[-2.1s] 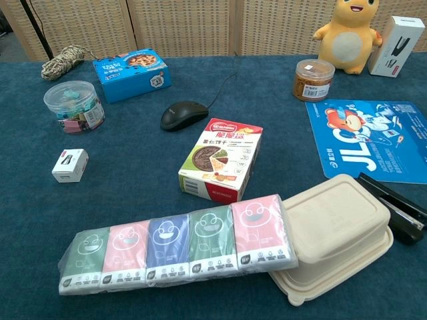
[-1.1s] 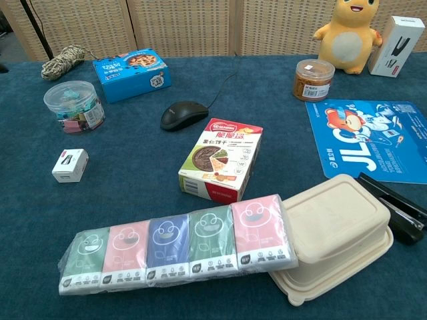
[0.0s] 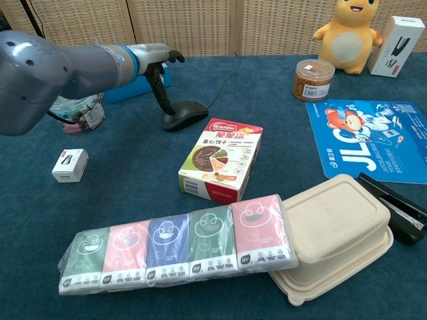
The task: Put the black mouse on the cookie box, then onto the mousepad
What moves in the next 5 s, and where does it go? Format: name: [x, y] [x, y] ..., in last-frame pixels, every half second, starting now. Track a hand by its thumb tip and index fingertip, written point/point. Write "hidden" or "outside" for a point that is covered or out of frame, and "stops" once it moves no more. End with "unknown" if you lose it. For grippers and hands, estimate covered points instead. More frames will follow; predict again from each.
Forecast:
black computer mouse: [184, 115] [184, 115] [184, 116] [184, 116] [191, 97] [218, 95] [236, 119] [246, 140] stops
left robot hand: [173, 113]/[183, 61] [185, 127]/[194, 80] [188, 130]/[193, 101] [191, 125]/[192, 99] [199, 106]/[199, 79] [226, 107]/[228, 76] [245, 130]/[246, 99] [257, 149]/[258, 117] [231, 131]/[237, 63] [139, 83]/[139, 15] [47, 59]/[30, 0]

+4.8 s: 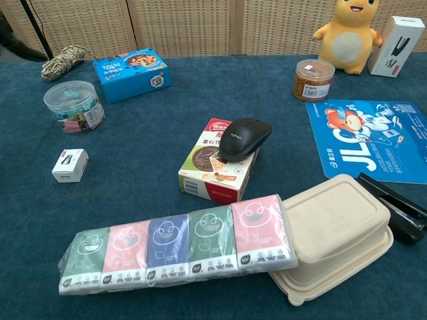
black computer mouse: [245, 139] [245, 139] [245, 139] [245, 139] [245, 139] [245, 139] [250, 141] [250, 141] [250, 141] [252, 141] [259, 141]
right robot hand: outside outside [305, 88]/[293, 25] [236, 102]/[234, 41] [206, 119]/[209, 57] [207, 138]/[210, 76] [228, 157]/[229, 91] [228, 125]/[242, 62] [207, 129]/[230, 71] [221, 143]/[244, 87] [234, 147]/[258, 94]

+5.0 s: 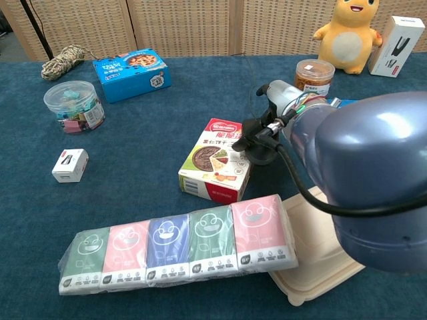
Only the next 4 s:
black computer mouse: [259, 141] [267, 142] [275, 130] [330, 114] [379, 121] [381, 132] [376, 134] stops
right robot hand: [234, 147]/[258, 94] [238, 149]/[262, 94] [247, 136]/[261, 98] [304, 121]/[311, 92] [356, 130]/[357, 103] [360, 143]/[356, 110] [363, 147]/[352, 98] [378, 110]/[362, 46] outside

